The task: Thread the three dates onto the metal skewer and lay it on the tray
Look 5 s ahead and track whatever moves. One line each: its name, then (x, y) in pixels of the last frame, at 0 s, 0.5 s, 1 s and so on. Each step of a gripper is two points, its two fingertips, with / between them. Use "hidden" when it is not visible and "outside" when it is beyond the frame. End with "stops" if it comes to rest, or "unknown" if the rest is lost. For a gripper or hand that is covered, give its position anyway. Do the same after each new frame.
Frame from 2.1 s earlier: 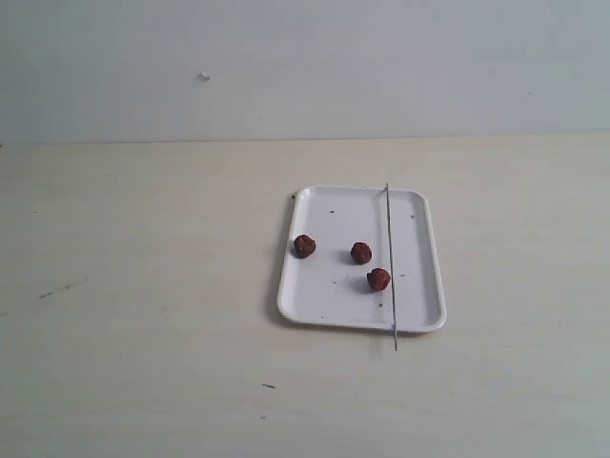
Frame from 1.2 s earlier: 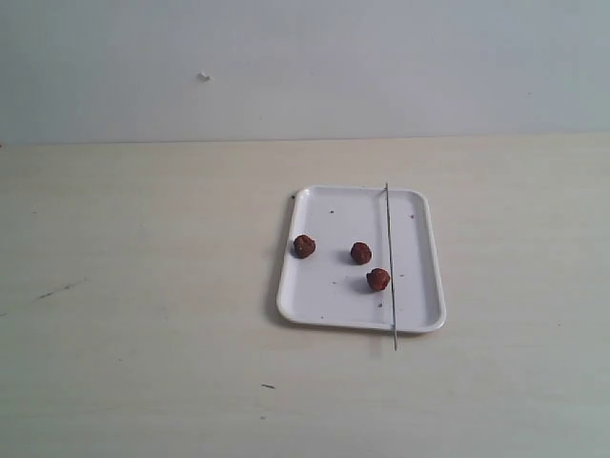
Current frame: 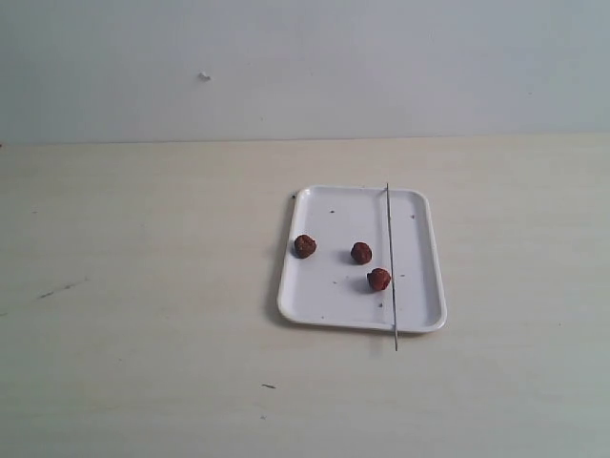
thin metal skewer: (392, 266) (392, 266) (392, 266) (392, 266) (392, 266) (395, 266) (401, 216) (416, 118) (450, 94) (443, 107) (441, 129)
robot's left gripper: outside outside outside outside outside outside outside outside outside outside (210, 143)/(242, 166)
robot's right gripper: outside outside (436, 244)/(436, 244) (382, 307)/(404, 308) (369, 308)/(402, 309) (387, 314)/(408, 315) (402, 287)/(404, 288) (472, 163)/(474, 162) (477, 151)/(479, 150) (470, 171)/(472, 170) (468, 185)/(470, 185)

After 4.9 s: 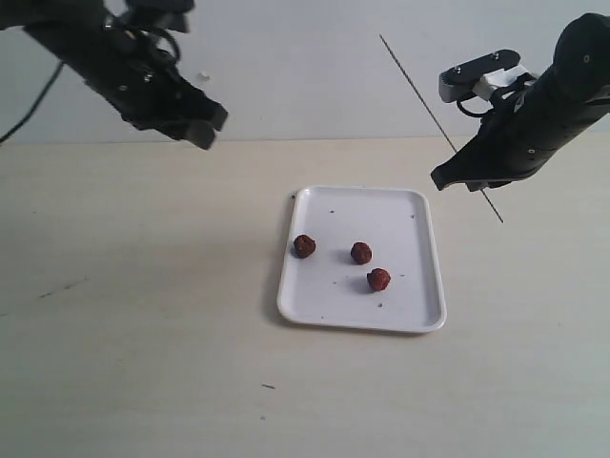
thin metal skewer: (441, 129) (440, 128) (439, 124) (439, 121) (439, 118) (438, 116) (437, 113) (437, 117) (422, 149) (390, 186) (372, 192)
dark red date: (304, 246) (304, 246) (304, 246) (304, 246) (302, 246) (300, 245) (298, 246) (296, 246) hidden (239, 127) (242, 123)
robot's left gripper: (185, 132)/(215, 143) (300, 172)/(280, 217) (318, 215)/(298, 257) (319, 208)/(304, 251) (316, 221)/(303, 263) (312, 225)/(300, 260) (309, 234)/(297, 267) (306, 241)/(299, 260) (301, 172)/(305, 188) (246, 123)/(251, 131) (246, 114)/(251, 121)
robot's right gripper: (469, 186)/(470, 185) (468, 186)/(470, 185) (467, 181)/(469, 180) (467, 179)/(468, 179) (466, 178)/(468, 177) (465, 174)/(467, 173) (465, 173)/(466, 173) (464, 172)/(466, 171) (476, 207)/(477, 206) (449, 242)/(450, 241) (437, 229)/(438, 227)

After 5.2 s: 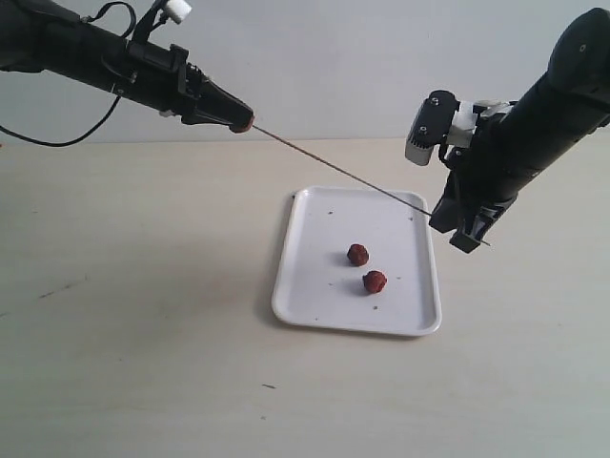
thin metal skewer: (370, 185) (368, 181) (368, 178) (371, 175) (371, 160) (396, 122) (465, 79) (464, 84) stops
dark red date: (243, 121) (248, 118) (264, 121) (281, 124) (294, 109) (344, 64) (445, 1) (442, 7) (439, 11) stops
robot's left gripper: (246, 114)/(251, 120) (250, 116)/(255, 121) (272, 114)/(277, 119) (291, 120)/(297, 126) (301, 120)/(315, 138) (277, 110)/(295, 127) (306, 201)/(328, 232) (363, 227)/(334, 269) (367, 223)/(337, 263) (366, 228)/(337, 264) (368, 229)/(342, 262)
robot's right gripper: (435, 227)/(435, 226) (433, 226)/(433, 224) (428, 219)/(429, 218) (430, 221)/(430, 220) (419, 211)/(419, 210) (421, 185)/(422, 184) (468, 141)/(470, 141) (468, 149)/(470, 149) stops

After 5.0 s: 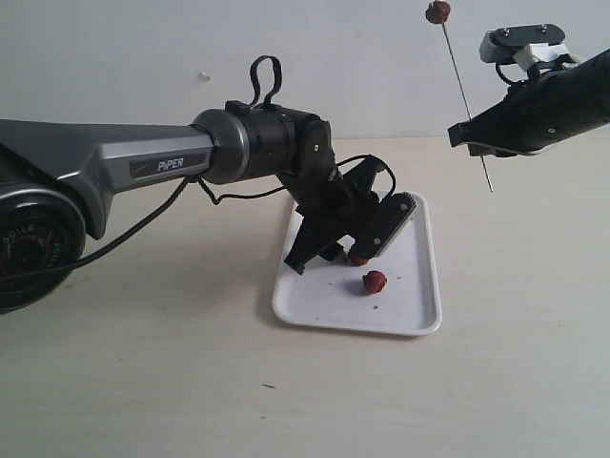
thin metal skewer: (462, 88) (461, 88) (461, 88) (461, 88) (455, 104) (449, 120) (429, 169) (415, 197) (409, 193) (401, 188) (399, 183)
dark red date: (437, 12) (437, 12) (437, 12) (437, 12) (419, 37) (401, 61) (363, 119) (339, 152) (332, 148) (324, 142) (323, 141)
dark red date: (357, 255) (357, 255) hidden hidden hidden (342, 194) (315, 147) (300, 120) (302, 122) stops
robot's left gripper: (368, 229)/(342, 262) (368, 235)/(341, 268) (373, 239)/(346, 271) (367, 249)/(350, 269) (374, 249)/(364, 271) (341, 186)/(340, 208) (304, 124)/(309, 139) (298, 118)/(303, 132) (301, 120)/(305, 134) (304, 126)/(307, 139) (305, 124)/(308, 138)
robot's right gripper: (468, 149)/(470, 149) (468, 149)/(470, 149) (468, 149)/(470, 149) (468, 149)/(470, 149) (468, 149)/(470, 149) (481, 179)/(482, 178) (489, 240)/(489, 239) (472, 246)/(473, 245) (460, 239)/(460, 238) (457, 236)/(458, 235) (455, 228)/(456, 227)

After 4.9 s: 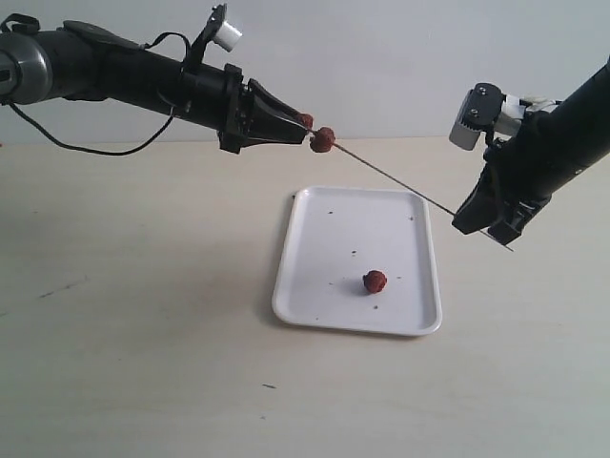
thin metal skewer: (399, 183) (398, 184) (396, 181) (393, 178) (395, 177) (392, 171) (389, 152) (416, 105) (480, 85) stops
dark red date: (322, 139) (324, 147) (320, 146) (315, 145) (321, 145) (322, 142) (330, 125) (375, 75) (443, 40) stops
dark red date: (303, 123) (304, 134) (301, 133) (298, 133) (302, 132) (300, 131) (307, 115) (357, 62) (431, 25) stops
robot's left gripper: (305, 124)/(308, 138) (305, 134)/(307, 149) (302, 141)/(302, 158) (306, 133)/(306, 151) (311, 134)/(312, 152) (311, 128)/(312, 157) (283, 108)/(288, 137) (305, 155)/(319, 170) (365, 247)/(346, 289) (382, 253)/(353, 291) (386, 259)/(360, 292)
robot's right gripper: (455, 228)/(456, 227) (460, 227)/(461, 226) (458, 222)/(459, 221) (451, 216)/(452, 215) (448, 209)/(448, 208) (442, 203)/(443, 202) (445, 199)/(445, 197) (506, 138)/(507, 137) stops

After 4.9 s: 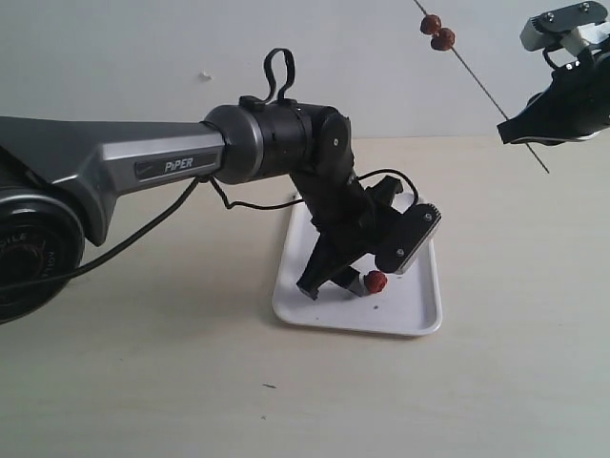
thin metal skewer: (479, 84) (479, 85) (479, 87) (479, 89) (476, 114) (467, 183) (456, 217) (455, 224) (454, 230) (451, 228) (448, 225)
dark red date: (443, 39) (442, 40) (441, 42) (439, 45) (429, 74) (399, 157) (378, 198) (376, 207) (378, 214) (375, 214) (372, 213)
dark red date: (431, 24) (430, 26) (429, 28) (427, 31) (415, 62) (380, 149) (356, 192) (354, 201) (357, 209) (354, 209) (351, 208)
dark red date: (375, 281) (375, 281) (375, 281) (375, 281) (370, 269) (340, 225) (316, 199) (311, 182) (307, 178) (305, 187) (304, 192)
robot's left gripper: (387, 256)/(358, 293) (385, 261)/(361, 292) (385, 265)/(361, 295) (382, 271)/(364, 293) (381, 264)/(364, 287) (332, 203)/(321, 228) (310, 184)/(303, 209) (312, 175)/(304, 200) (310, 168)/(302, 194) (305, 171)/(298, 196) (306, 181)/(299, 206)
robot's right gripper: (507, 137)/(509, 136) (507, 137)/(509, 136) (507, 137)/(508, 137) (507, 137)/(508, 137) (508, 154)/(509, 153) (528, 229)/(528, 229) (516, 252)/(517, 251) (517, 250)/(517, 250) (514, 254)/(514, 254) (511, 252)/(511, 252) (507, 248)/(508, 247)

